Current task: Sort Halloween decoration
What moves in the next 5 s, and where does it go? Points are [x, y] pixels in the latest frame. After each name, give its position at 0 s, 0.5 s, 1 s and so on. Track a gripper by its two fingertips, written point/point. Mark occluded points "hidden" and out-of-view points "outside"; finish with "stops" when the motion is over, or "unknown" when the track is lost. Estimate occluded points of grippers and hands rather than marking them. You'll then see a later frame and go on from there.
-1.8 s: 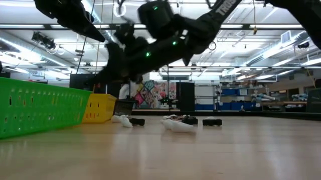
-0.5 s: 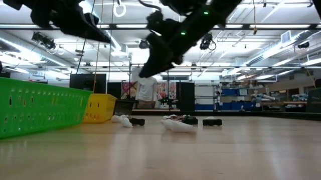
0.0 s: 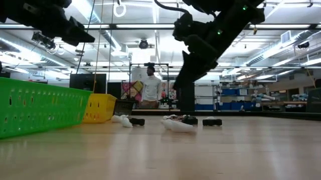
black figurine: [212, 123] [212, 123] [212, 123] [212, 123] [212, 123] [201, 116] [153, 85] [112, 53] [68, 56] [54, 98] [56, 120]
robot's right gripper: [174, 89]/[177, 89] [209, 97]/[209, 96] [215, 115]/[213, 112] [222, 123]/[219, 121] [217, 132]/[216, 130] [210, 118]/[209, 118] [156, 88]/[156, 89] [124, 51]/[125, 53] [59, 53]/[61, 55] [72, 56]/[77, 63] [120, 94]/[123, 95]

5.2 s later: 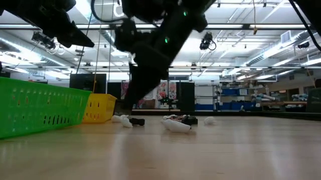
black figurine: [136, 122] [136, 122] [136, 122] [109, 92] [65, 69] [60, 85] [58, 120] stops
white ghost figurine: [126, 123] [126, 123] [126, 123] [126, 123] [126, 123] [126, 123] [126, 123] [126, 123] [127, 123] [129, 123] [129, 115]
robot's right gripper: [124, 107]/[127, 106] [137, 126]/[139, 124] [138, 125]/[139, 124] [110, 85]/[111, 86] [69, 68]/[70, 69] [63, 60]/[69, 64] [103, 69]/[107, 72] [115, 111]/[120, 111] [124, 127]/[128, 124] [123, 123]/[126, 122] [123, 120]/[125, 118]

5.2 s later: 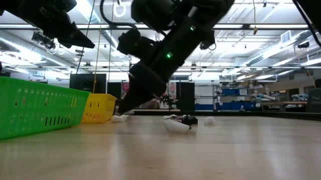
white ghost figurine: [127, 111] [125, 94] [115, 81] hidden hidden hidden hidden hidden hidden hidden hidden
robot's right gripper: [120, 111]/[122, 109] [124, 95]/[126, 93] [106, 74]/[109, 74] [107, 75]/[110, 76] [108, 80]/[112, 80] [121, 75]/[124, 76] [150, 90]/[152, 89] [164, 109]/[166, 107] [127, 103]/[133, 101] [116, 108]/[123, 107] [119, 116]/[125, 115]

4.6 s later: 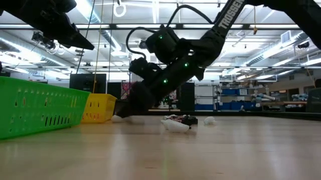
white ghost figurine: [124, 118] [124, 118] hidden [123, 118] [123, 118] [122, 118] [126, 115] [129, 111] [133, 107] hidden hidden
robot's left gripper: [92, 47]/[91, 46] [92, 47]/[91, 46] [92, 47]/[91, 46] [91, 48]/[90, 47] [91, 48]/[90, 47] [91, 48]/[90, 46] [92, 48]/[90, 46] [91, 48]/[90, 47] [91, 48]/[90, 47] [93, 46]/[91, 44] [97, 37]/[96, 36]
robot's right gripper: [117, 116]/[124, 114] [118, 115]/[123, 113] [119, 123]/[122, 122] [129, 119]/[130, 118] [126, 118]/[129, 116] [116, 108]/[120, 108] [116, 122]/[120, 121] [126, 121]/[127, 121] [134, 110]/[135, 109] [123, 81]/[125, 81] [122, 67]/[124, 68]

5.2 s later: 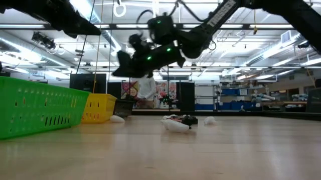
white ghost figurine: [210, 120] [210, 120] [210, 120] [210, 120] [210, 120] [208, 120] [206, 120] [189, 111] [165, 97] hidden hidden
robot's left gripper: [99, 32]/[98, 31] [100, 37]/[99, 36] [97, 42]/[96, 40] stops
robot's right gripper: [114, 74]/[116, 75] [108, 91]/[111, 92] [118, 80]/[122, 80] [160, 92]/[160, 91] [199, 101]/[194, 100] [214, 124]/[207, 122] [211, 125]/[208, 124] [200, 115]/[198, 114] [141, 90]/[142, 89] [110, 82]/[112, 83] [113, 103]/[116, 104]

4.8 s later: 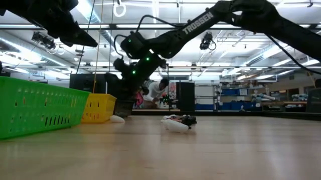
robot's right gripper: [112, 101]/[114, 102] [111, 103]/[116, 104] [116, 85]/[121, 86] [130, 71]/[133, 72] [147, 103]/[150, 101] [136, 115]/[139, 113] [133, 117]/[137, 114] [120, 119]/[126, 116] [108, 126]/[115, 123] [115, 126]/[118, 125] [136, 105]/[137, 104]

